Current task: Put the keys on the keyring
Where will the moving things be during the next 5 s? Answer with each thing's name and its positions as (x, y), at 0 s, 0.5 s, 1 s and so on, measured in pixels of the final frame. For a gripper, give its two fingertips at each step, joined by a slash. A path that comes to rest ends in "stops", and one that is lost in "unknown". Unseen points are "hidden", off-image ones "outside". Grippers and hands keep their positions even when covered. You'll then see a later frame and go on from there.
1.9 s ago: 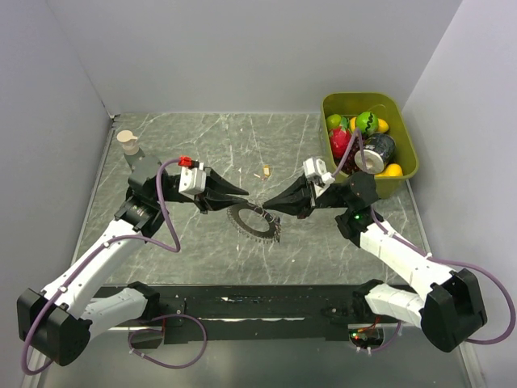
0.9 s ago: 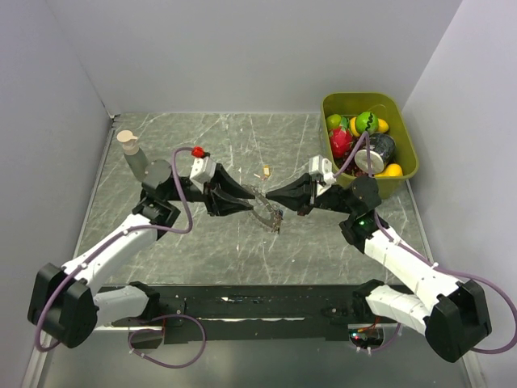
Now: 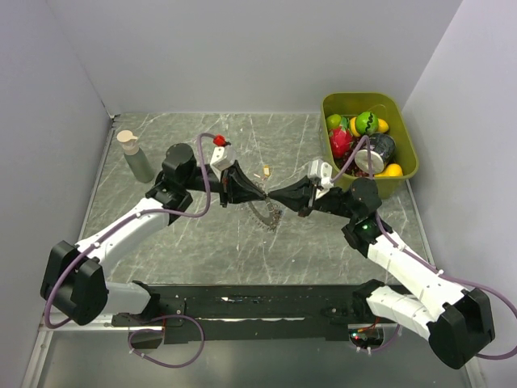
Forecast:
large metal keyring disc with tagged keys: (263, 205) (256, 217) (251, 221) (253, 229) (256, 232) (258, 234) (257, 231) (252, 227) stops
robot's left gripper: (265, 197)/(265, 197) (257, 205)/(257, 205) (253, 207)/(253, 207) (268, 220)/(268, 220) (280, 211)/(280, 229) (244, 202)/(257, 216) (237, 217)/(252, 220) (240, 203)/(256, 206) (235, 190)/(253, 195) (259, 215)/(272, 219) (257, 236)/(267, 240)
robot's right gripper: (268, 193)/(268, 193) (270, 213)/(273, 200) (266, 204)/(270, 189) (271, 217)/(277, 206) (284, 212)/(297, 206) (283, 215)/(290, 214) (283, 227)/(283, 227) (263, 248)/(263, 248) (275, 220)/(280, 219) (276, 213)/(282, 214) (275, 210)/(282, 212)

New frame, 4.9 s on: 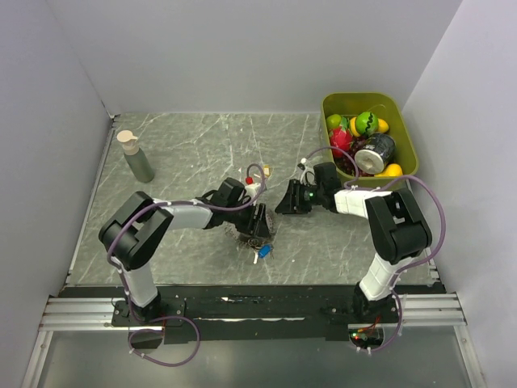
robot's left gripper: (260, 234)/(270, 237) (242, 240)/(252, 245) (246, 216)/(256, 219) (259, 214)/(265, 215) (261, 221)/(268, 222) (261, 222)/(268, 223) (265, 221)/(265, 221) (265, 221)/(265, 221) (266, 215)/(266, 215) stops
robot's right gripper: (276, 210)/(282, 212) (275, 213)/(281, 215) (273, 216)/(278, 217) (268, 217)/(271, 218) (267, 219)/(269, 220) (267, 221)/(268, 221) (267, 222)/(267, 222) (267, 216)/(269, 217) stops

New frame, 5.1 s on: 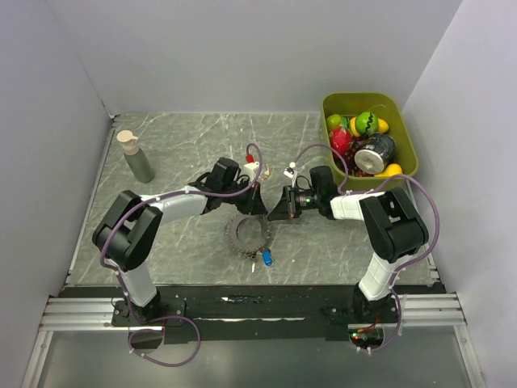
large metal keyring disc with tagged keys: (249, 233) (250, 231) (248, 229) (248, 228) (248, 228) (248, 228) (249, 227) (248, 223) (268, 209) (266, 213) (259, 226)
robot's left gripper: (268, 213)/(268, 213) (268, 211)/(268, 211) (271, 211)/(271, 211) (262, 211)/(272, 216) (257, 211)/(268, 214) (261, 214)/(266, 214) (265, 212)/(265, 212) (261, 206)/(261, 206) (257, 201)/(257, 201) (260, 208)/(260, 208) (260, 210)/(260, 210)
robot's right gripper: (268, 217)/(268, 217) (268, 216)/(268, 216) (266, 216)/(270, 214) (273, 210)/(279, 210) (274, 212)/(280, 212) (275, 212)/(280, 212) (275, 211)/(281, 212) (274, 201)/(279, 198) (269, 198)/(271, 190) (264, 206)/(264, 198) (261, 213)/(261, 203)

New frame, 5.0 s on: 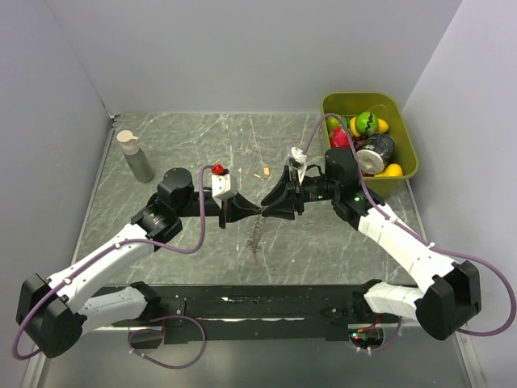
large metal keyring disc with tagged keys: (258, 226) (257, 221) (255, 215) (256, 213) (254, 215) (259, 217) (258, 217) (260, 216) (259, 210) (264, 205) (267, 203)
robot's left gripper: (260, 210)/(260, 210) (260, 209)/(260, 209) (257, 203)/(257, 203) (257, 200)/(257, 200) (258, 200)/(258, 200) (259, 201)/(259, 201) (258, 200)/(258, 200) (257, 194)/(258, 199) (244, 179)/(249, 197) (258, 194)/(258, 201) (265, 191)/(265, 197)
robot's right gripper: (261, 213)/(261, 203) (260, 209)/(260, 209) (260, 203)/(260, 203) (262, 207)/(263, 194) (260, 205)/(261, 195) (259, 202)/(259, 202) (258, 202)/(258, 202) (258, 200)/(258, 200) (265, 197)/(265, 197) (269, 190)/(269, 190) (270, 188)/(270, 188)

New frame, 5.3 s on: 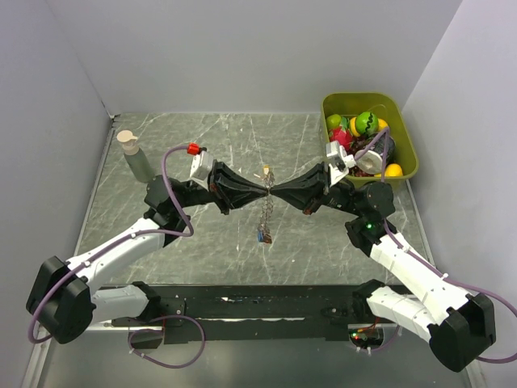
large metal keyring disc with tagged keys: (267, 204) (256, 203) (246, 201) (230, 195) (214, 187) (216, 191) (215, 189) (218, 194) (218, 192) (219, 192) (220, 195)
small key with tan tag: (264, 172) (264, 172) (264, 172) (264, 172) (264, 172) (263, 175) (261, 175) (259, 175) (258, 175) (256, 178) (256, 184)
robot's left gripper: (267, 190)/(267, 191) (266, 190)/(266, 190) (248, 189)/(248, 189) (222, 180)/(222, 180) (213, 177)/(213, 177) (214, 179)/(214, 179) (212, 178)/(212, 178) (212, 179)/(212, 179) stops
robot's right gripper: (270, 188)/(270, 188) (269, 193)/(270, 184) (269, 176)/(280, 157) (250, 154)/(269, 153) (258, 174)/(271, 174) (258, 175)/(266, 176) (260, 178)/(260, 178) (265, 193)/(265, 193) (251, 164)/(258, 165) (251, 175)/(258, 176) (251, 183)/(255, 183)

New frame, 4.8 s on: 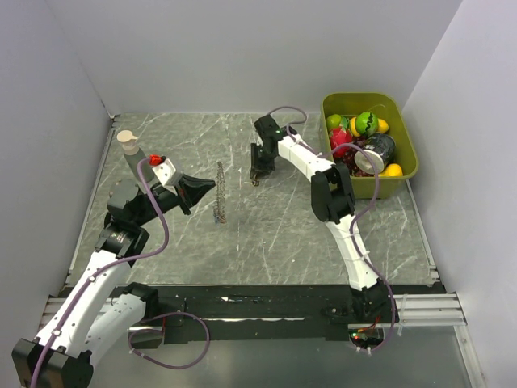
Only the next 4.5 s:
large metal keyring disc with tagged keys: (220, 192) (220, 200) (218, 196) (218, 196) (219, 196) (221, 199) (222, 202) stops
small key with tan tag: (254, 180) (258, 192) (260, 201) (260, 202) (260, 203) (260, 202) (257, 201) (253, 200) (241, 198) (227, 197)
robot's right gripper: (251, 178)/(255, 179) (253, 197)/(258, 197) (257, 198)/(264, 197) (263, 205)/(270, 201) (261, 206)/(268, 200) (264, 202)/(264, 202) (261, 191)/(261, 191) (254, 196)/(254, 196) (247, 186)/(247, 186) (225, 190)/(225, 190)

